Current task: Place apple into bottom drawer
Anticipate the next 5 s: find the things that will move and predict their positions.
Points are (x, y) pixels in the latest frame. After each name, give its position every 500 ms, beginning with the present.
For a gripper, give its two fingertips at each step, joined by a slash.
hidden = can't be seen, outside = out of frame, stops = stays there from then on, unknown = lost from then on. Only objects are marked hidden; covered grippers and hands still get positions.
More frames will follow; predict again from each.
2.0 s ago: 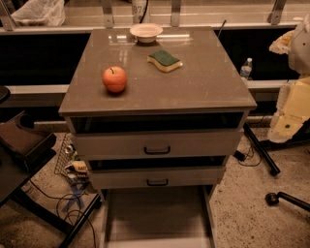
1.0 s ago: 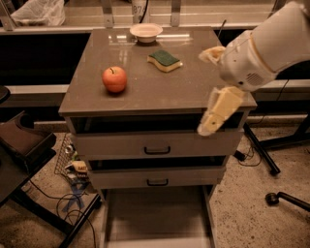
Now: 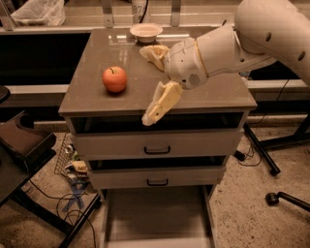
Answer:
red apple: (115, 79) (115, 79) (115, 79) (115, 79) (115, 79) (114, 79) (113, 79) (106, 84) (105, 83) (109, 79) (123, 70)
robot gripper with yellow fingers: (146, 122)/(141, 51) (127, 113)/(123, 49) (104, 104)/(102, 46) (108, 95)/(113, 45) (111, 87)/(123, 45) (110, 90)/(121, 51) (106, 99)/(113, 68) (101, 96)/(108, 73) (100, 95)/(107, 72) (104, 92)/(111, 68) (118, 85)/(126, 59)

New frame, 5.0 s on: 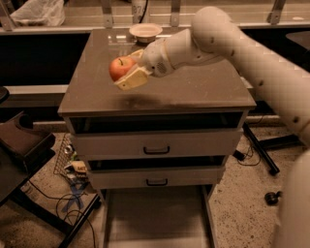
red apple: (123, 70) (158, 84) (182, 108) (200, 136) (218, 165) (214, 174) (210, 191) (201, 205) (195, 209) (189, 213) (175, 216)
robot gripper with yellow fingers: (118, 85)/(126, 59) (152, 100)/(160, 70) (175, 124)/(184, 93) (192, 152)/(202, 123) (209, 180)/(219, 152) (204, 188)/(215, 161) (200, 203)/(211, 179) (192, 218)/(201, 194) (186, 222)/(195, 198) (180, 225)/(189, 202) (168, 228)/(174, 204)

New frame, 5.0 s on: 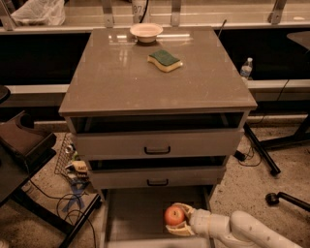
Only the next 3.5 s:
red apple: (175, 216) (164, 219) (158, 220) (156, 221) (156, 222) (155, 222) (155, 223) (155, 225)
robot gripper with yellow fingers: (168, 228)/(174, 204) (157, 229)/(165, 208) (152, 231)/(160, 210) (151, 232)/(158, 211) (152, 232)/(158, 212) (151, 232)/(157, 212) (150, 233)/(157, 212) (152, 244)/(161, 205)

